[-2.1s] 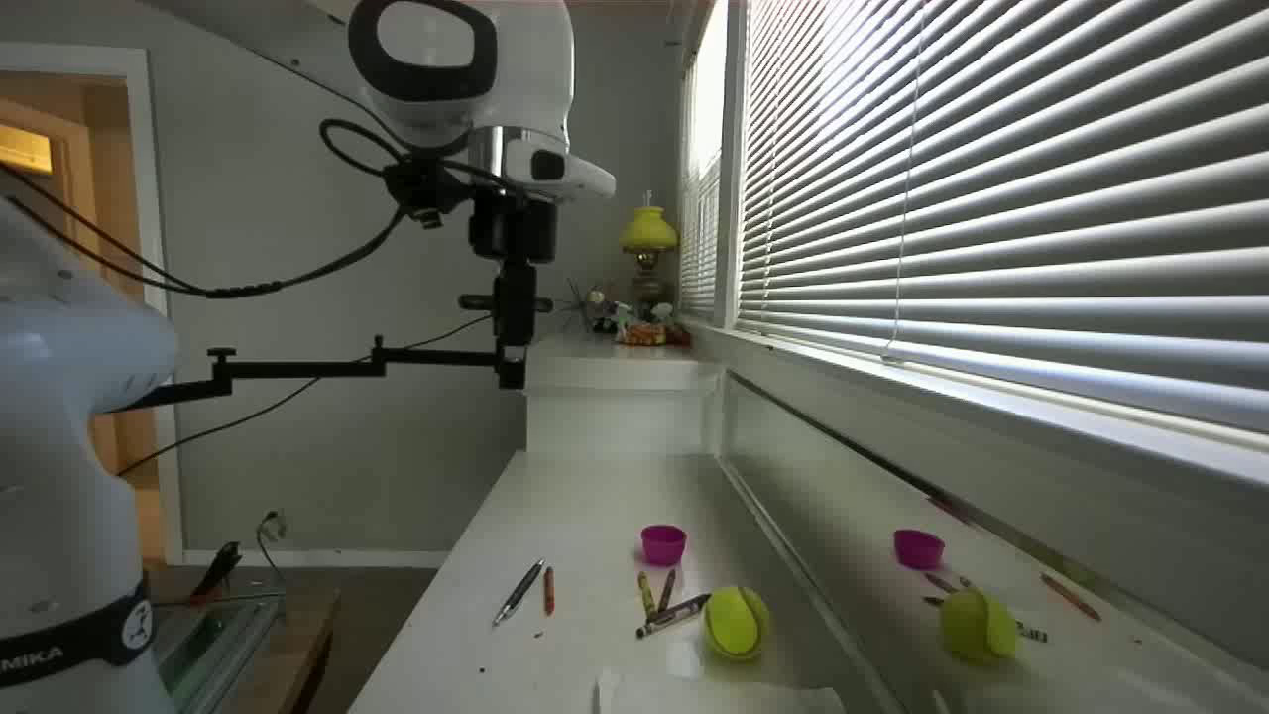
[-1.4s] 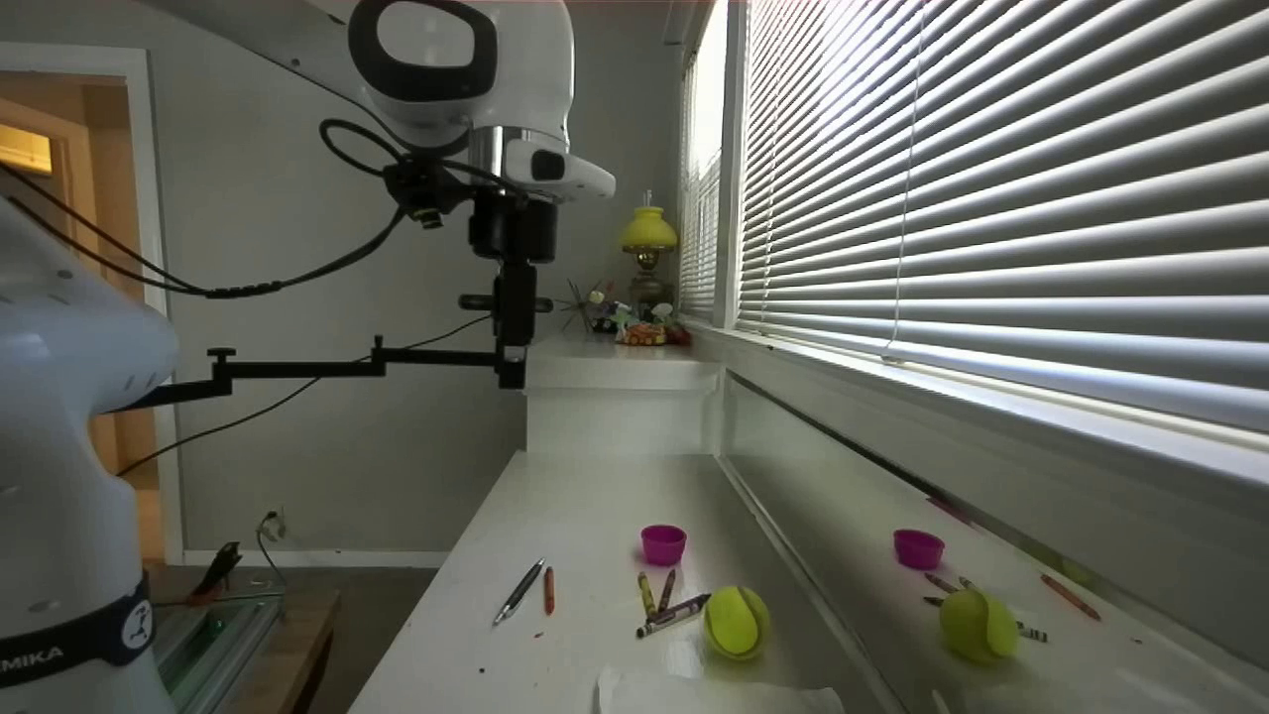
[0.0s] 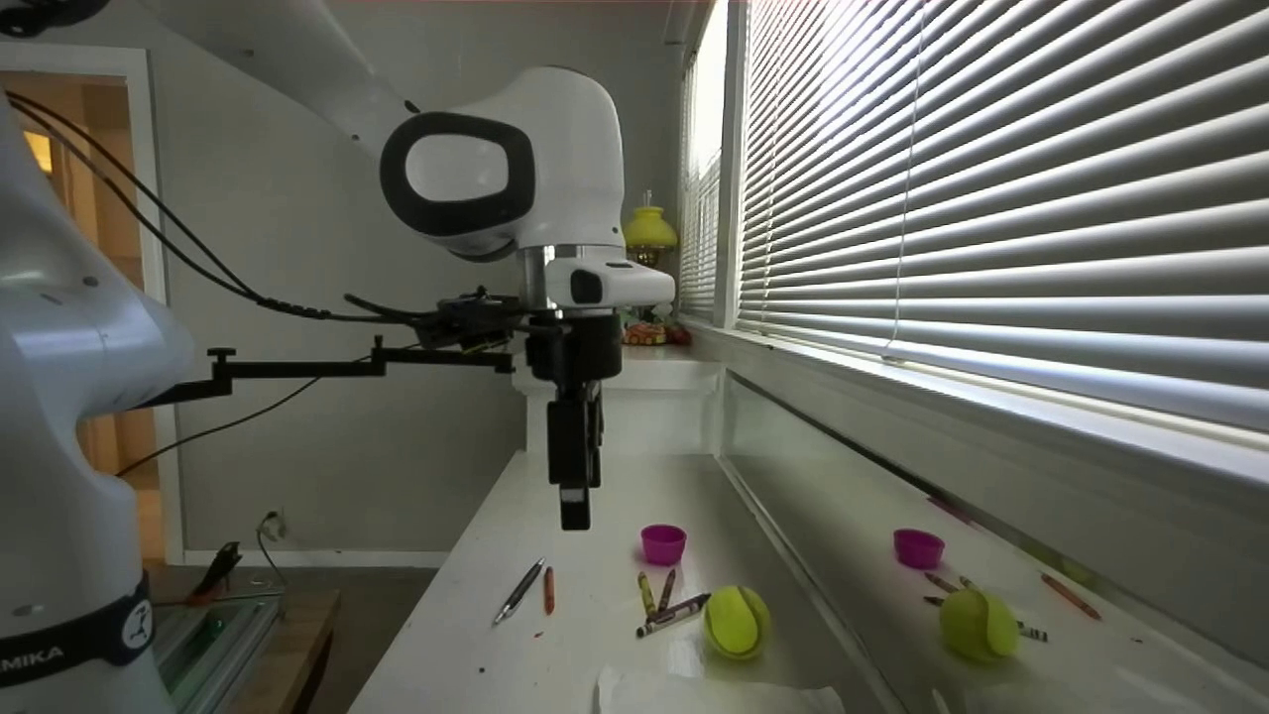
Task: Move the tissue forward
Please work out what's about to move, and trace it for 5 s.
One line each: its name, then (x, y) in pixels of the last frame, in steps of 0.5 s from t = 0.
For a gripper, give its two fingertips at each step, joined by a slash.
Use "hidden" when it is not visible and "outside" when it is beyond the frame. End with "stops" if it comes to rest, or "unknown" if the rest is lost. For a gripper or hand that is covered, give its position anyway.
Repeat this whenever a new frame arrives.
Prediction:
gripper: (575, 528)/(588, 490) (581, 550)/(597, 507) (598, 682)/(628, 610) outside/(655, 682) outside/(682, 694) outside outside outside outside outside/(715, 679) outside/(696, 657)

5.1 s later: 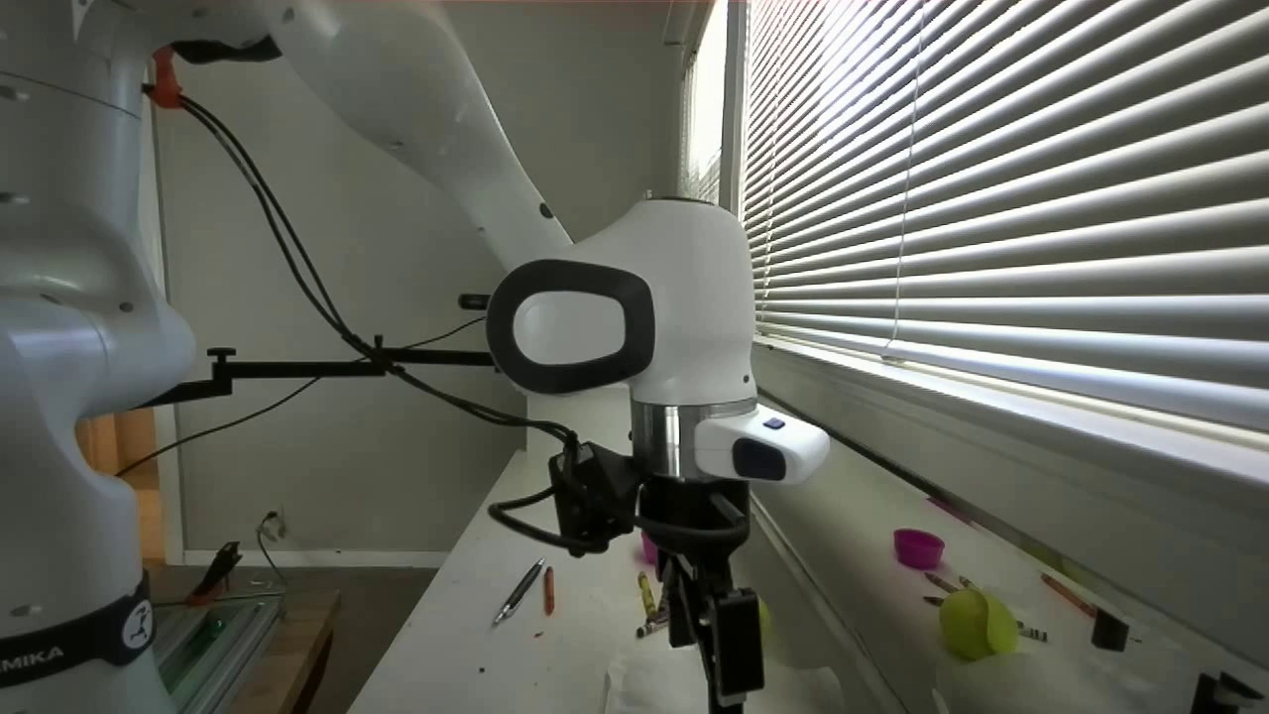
white tissue: (722, 690) (722, 692) (722, 693) (722, 694) (726, 695) (729, 696) (733, 696) (737, 699) (664, 696) (575, 692) (601, 683)
gripper: outside/(684, 649) outside/(655, 663) outside/(677, 712) outside outside outside outside outside outside outside outside

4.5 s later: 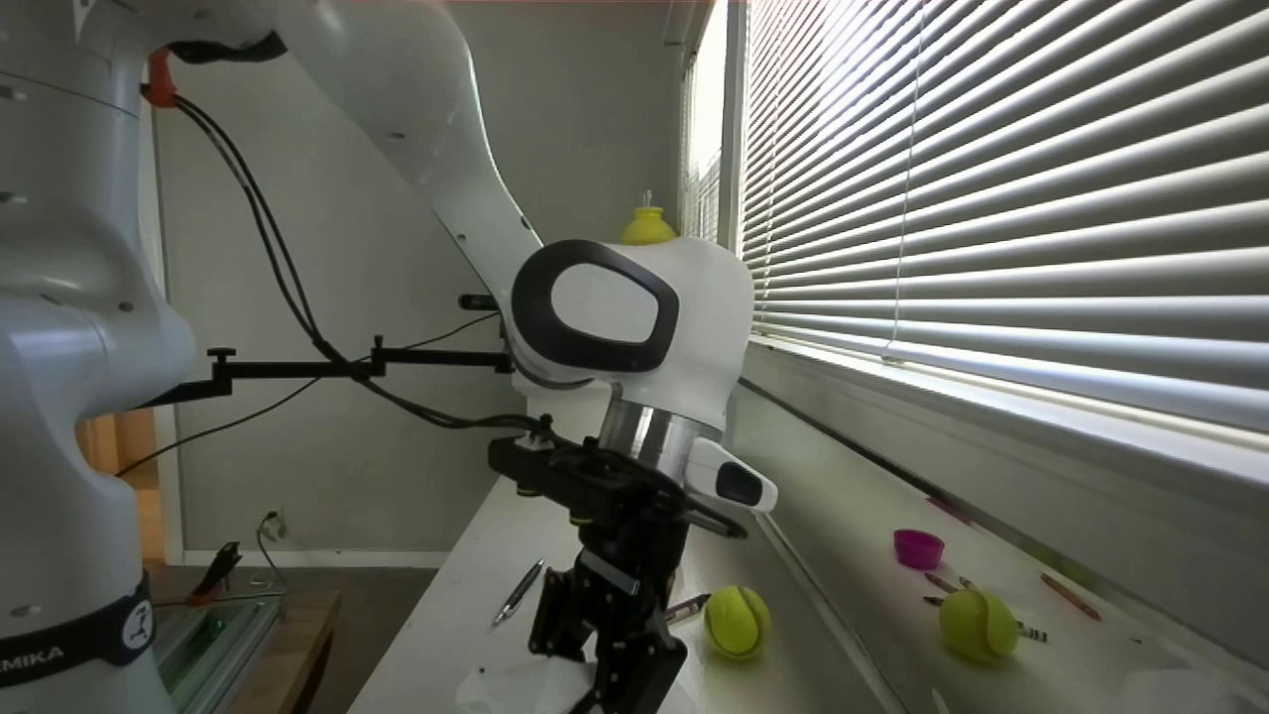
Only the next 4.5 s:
white tissue: (571, 692) (603, 683) (634, 674) (649, 668) (648, 669) (671, 680) (684, 694) stops
gripper: outside outside outside outside outside outside (667, 650)/(614, 611) (648, 551)/(624, 523) (626, 502)/(614, 482) (619, 500)/(609, 480)

